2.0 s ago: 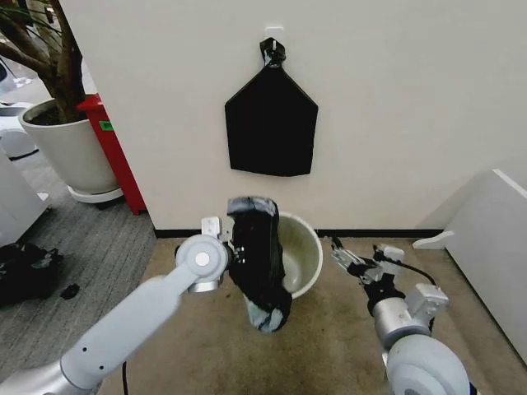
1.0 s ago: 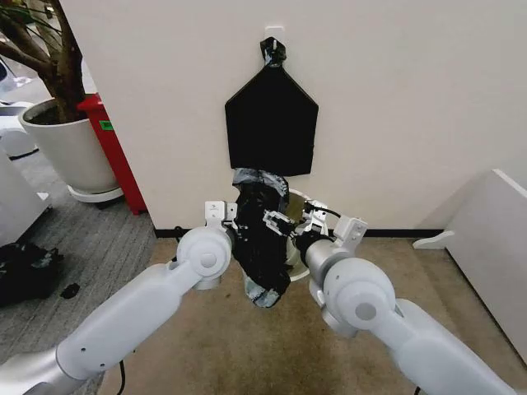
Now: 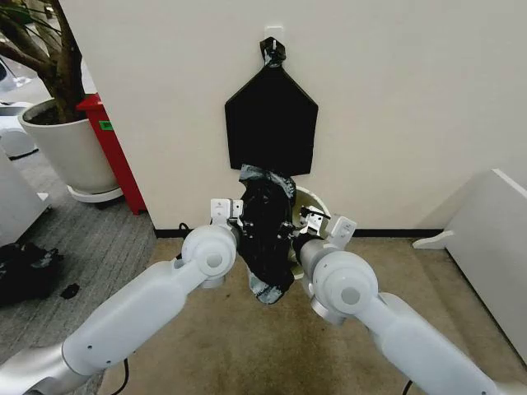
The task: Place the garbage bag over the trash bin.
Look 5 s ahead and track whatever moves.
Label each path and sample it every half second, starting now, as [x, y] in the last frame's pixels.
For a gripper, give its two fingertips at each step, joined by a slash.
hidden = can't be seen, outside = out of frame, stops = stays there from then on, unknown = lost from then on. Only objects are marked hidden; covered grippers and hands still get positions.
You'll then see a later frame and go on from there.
black garbage bag: [267, 232] [266, 235] [268, 236] [274, 235] [278, 234] [278, 235] [273, 236] [270, 239] [268, 240] [265, 239] [265, 236]
white trash bin: [283, 234] [282, 235] [275, 235] [273, 237] [271, 240] [269, 242] [264, 242] [262, 243] [261, 243] [257, 242] [257, 240]
robot's left gripper: [246, 222]/[246, 222] [244, 224]/[245, 224] [237, 225]/[237, 225] [233, 227]/[233, 227] [234, 228]/[234, 228] [232, 229]/[233, 229] [226, 232]/[226, 232] [224, 233]/[224, 233] [225, 235]/[225, 235] [221, 234]/[221, 234] [220, 232]/[220, 232]
robot's right gripper: [283, 222]/[282, 221] [287, 218]/[287, 218] [309, 215]/[309, 215] [332, 207]/[332, 207] [335, 207]/[335, 207] [329, 215]/[329, 215] [336, 212]/[326, 210] [343, 226]/[323, 215] [344, 235]/[324, 221] [337, 229]/[314, 220] [339, 199]/[307, 206]

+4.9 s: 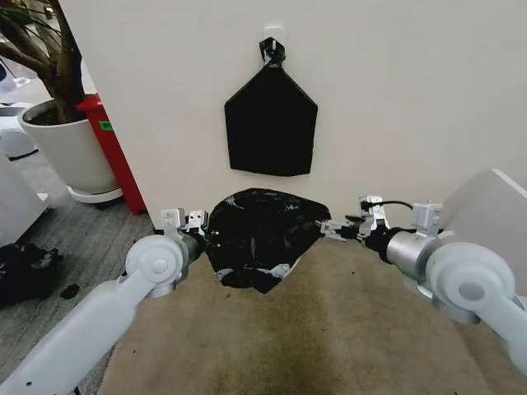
white trash bin: [256, 240] [259, 237] [261, 236] [263, 234] [264, 238] [267, 252] [267, 257] [269, 255] [268, 251] [268, 249] [261, 251]
robot's left gripper: [220, 232]/[220, 232] [223, 228]/[223, 228] [224, 225]/[224, 225] [227, 223]/[227, 223] [228, 226]/[229, 226] [230, 228]/[230, 228] [231, 228]/[231, 229] [230, 223]/[230, 223] [230, 226]/[230, 226] [234, 228]/[234, 228] [227, 229]/[227, 229]
robot's right gripper: [341, 213]/[312, 215] [311, 172]/[278, 192] [286, 190]/[262, 215] [281, 200]/[274, 210] [284, 189]/[284, 190] [291, 163]/[291, 163] [293, 182]/[293, 182] [303, 201]/[303, 201] [314, 185]/[312, 187] [329, 185]/[316, 186] [320, 196]/[298, 193]

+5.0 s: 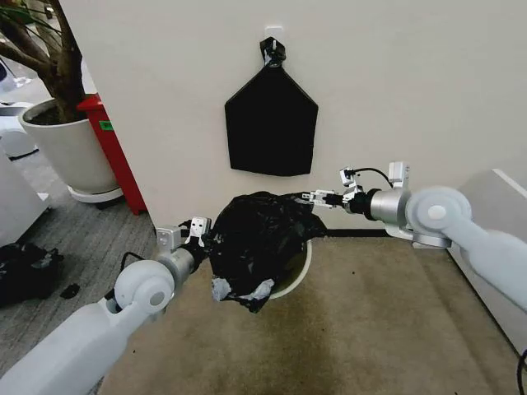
black garbage bag: [261, 244] [250, 225] [249, 214] [254, 213] [261, 211] [265, 210] stops
white trash bin: [261, 251] [254, 231] [254, 218] [258, 216] [264, 214] stops
robot's left gripper: [227, 229]/[227, 229] [223, 229]/[223, 229] [218, 219]/[218, 219] [223, 215]/[223, 215] [228, 211]/[228, 211] [232, 209]/[232, 209] [233, 207]/[233, 207] [230, 207]/[230, 207] [230, 209]/[231, 209] [228, 213]/[228, 212] [231, 216]/[231, 216]
robot's right gripper: [320, 196]/[298, 193] [347, 192]/[319, 178] [322, 245]/[292, 231] [297, 257]/[269, 241] [281, 252]/[252, 235] [282, 249]/[259, 235] [280, 248]/[272, 244] [291, 256]/[291, 256] [291, 275]/[291, 275] [302, 263]/[302, 263] [311, 257]/[311, 256]

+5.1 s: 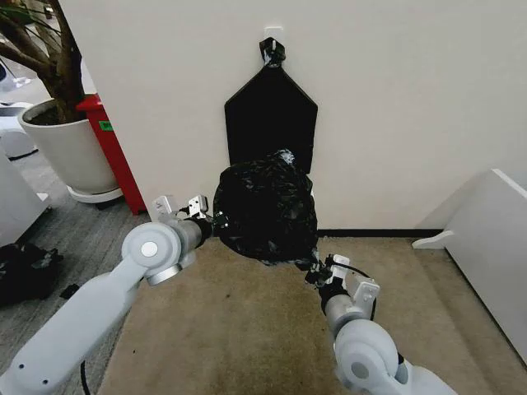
black garbage bag: [266, 211] [268, 215] [263, 211] [259, 216] [259, 220] [260, 223] [263, 224] [266, 225] [270, 225] [272, 223] [273, 221]
white trash bin: [265, 212] [267, 216] [263, 212] [259, 216] [259, 221] [260, 223] [263, 225] [265, 226] [269, 226] [270, 223] [271, 221]
robot's right gripper: [311, 256]/[311, 256] [312, 260]/[311, 260] [312, 264]/[304, 263] [342, 248]/[314, 246] [335, 179]/[313, 160] [313, 185]/[293, 170] [305, 184]/[291, 175] [299, 181]/[297, 179] [311, 177]/[311, 177] [322, 178]/[322, 178] [326, 185]/[326, 185]

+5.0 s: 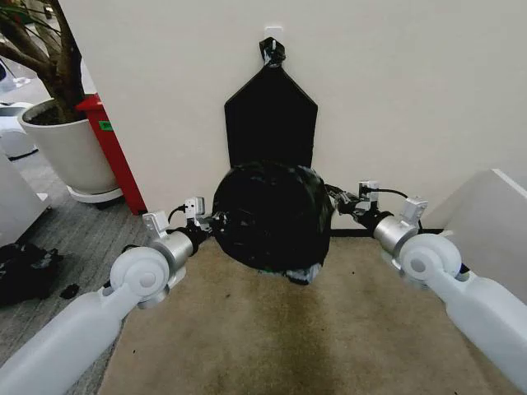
black garbage bag: [273, 221] [267, 206] [263, 197] [265, 197] [266, 201] [264, 206] [258, 220] [261, 235] [266, 243] [271, 247] [272, 252]
white trash bin: [271, 221] [267, 208] [265, 200] [266, 200] [270, 203] [267, 207] [259, 220] [262, 236] [268, 244] [273, 248] [275, 252]
robot's left gripper: [232, 207]/[232, 207] [229, 209]/[229, 209] [228, 209]/[228, 209] [229, 209]/[229, 209] [232, 212]/[232, 212] [231, 219]/[231, 219] [225, 222]/[226, 222] [227, 218]/[228, 218] [232, 217]/[232, 217] [237, 219]/[237, 219] [240, 224]/[240, 224]
robot's right gripper: [326, 185]/[326, 185] [343, 188]/[335, 185] [343, 227]/[327, 215] [331, 244]/[312, 230] [345, 260]/[324, 247] [339, 261]/[317, 249] [354, 239]/[330, 226] [361, 197]/[345, 192] [352, 214]/[334, 212] [346, 222]/[327, 220] [352, 218]/[332, 214]

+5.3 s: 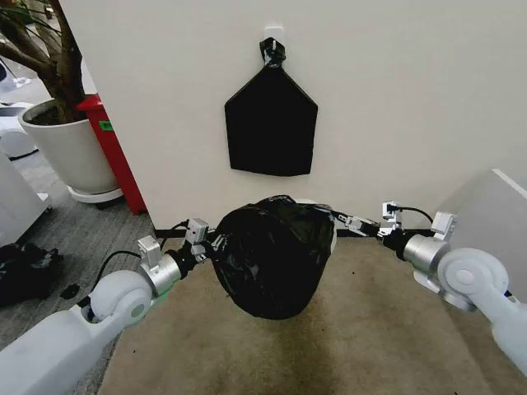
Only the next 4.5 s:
black garbage bag: [273, 255] [265, 238] [266, 244] [266, 249] [267, 250] [268, 248] [270, 244] [267, 245] [272, 246] [272, 245]
white trash bin: [276, 254] [268, 238] [267, 243] [267, 248] [267, 249] [268, 247] stops
robot's left gripper: [238, 225]/[238, 225] [229, 223]/[229, 223] [229, 241]/[229, 241] [230, 246]/[230, 246] [228, 245]/[228, 245] [229, 241]/[229, 241] stops
robot's right gripper: [355, 216]/[335, 211] [363, 195]/[339, 189] [329, 199]/[295, 206] [274, 227]/[259, 225] [263, 232]/[263, 232] [258, 240]/[258, 240] [263, 245]/[263, 245] [260, 241]/[260, 241] [273, 245]/[273, 245] [271, 243]/[271, 243]

